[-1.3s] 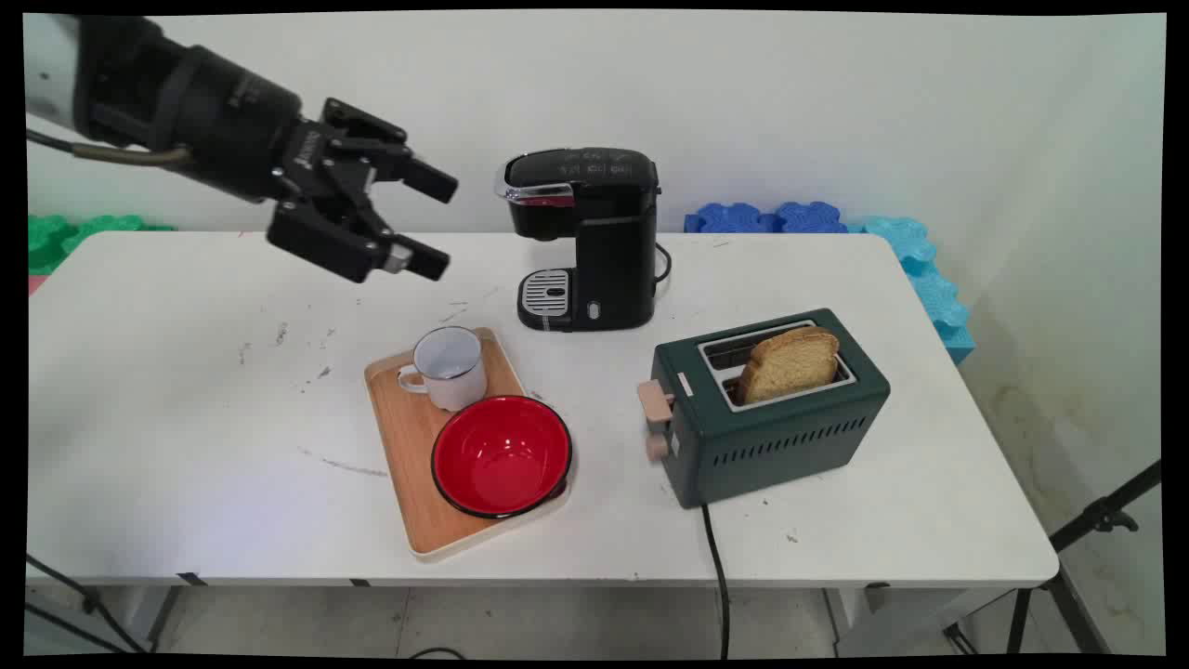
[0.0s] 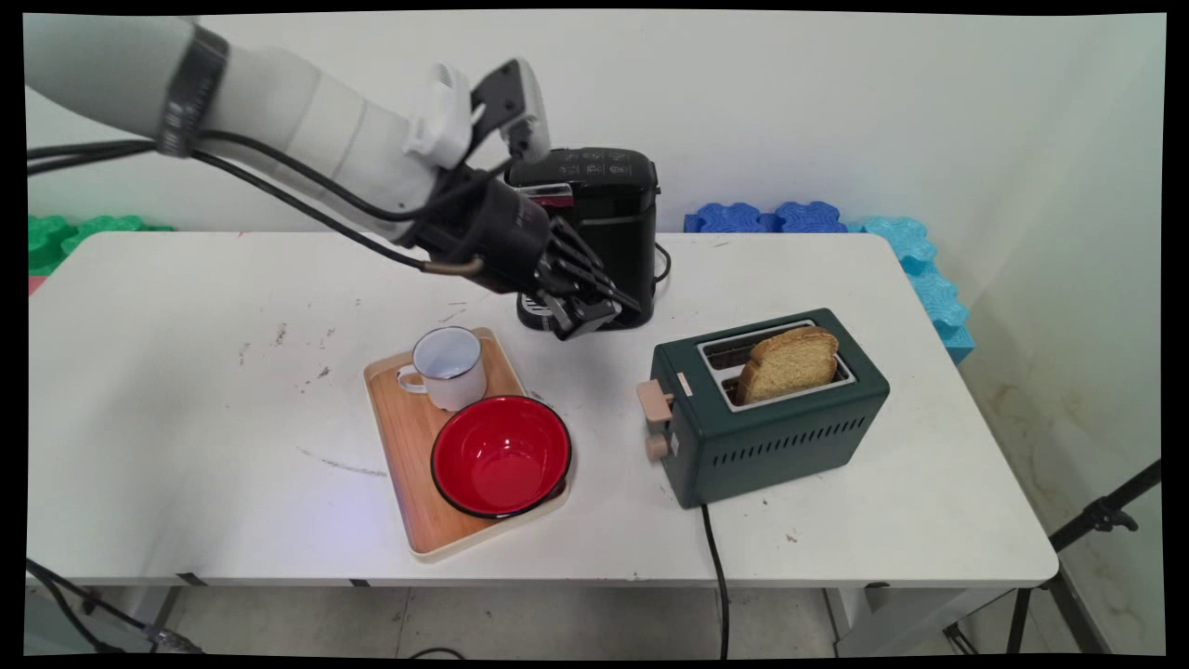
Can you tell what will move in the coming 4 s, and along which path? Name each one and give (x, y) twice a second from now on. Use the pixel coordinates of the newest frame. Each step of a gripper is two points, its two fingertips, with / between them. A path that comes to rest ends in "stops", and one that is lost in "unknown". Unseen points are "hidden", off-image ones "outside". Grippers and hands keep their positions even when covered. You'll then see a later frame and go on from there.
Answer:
beige toaster lever: (654, 401) (654, 401) (654, 401) (654, 401) (654, 403) (654, 406) (654, 416) stops
black robot gripper: (619, 305)/(611, 312) (638, 335)/(631, 344) (645, 360)/(637, 370) (651, 376)/(642, 386) (659, 386)/(649, 395) (663, 391)/(654, 400) (660, 400)/(650, 409) (658, 404)/(648, 414) (656, 409)/(646, 420)

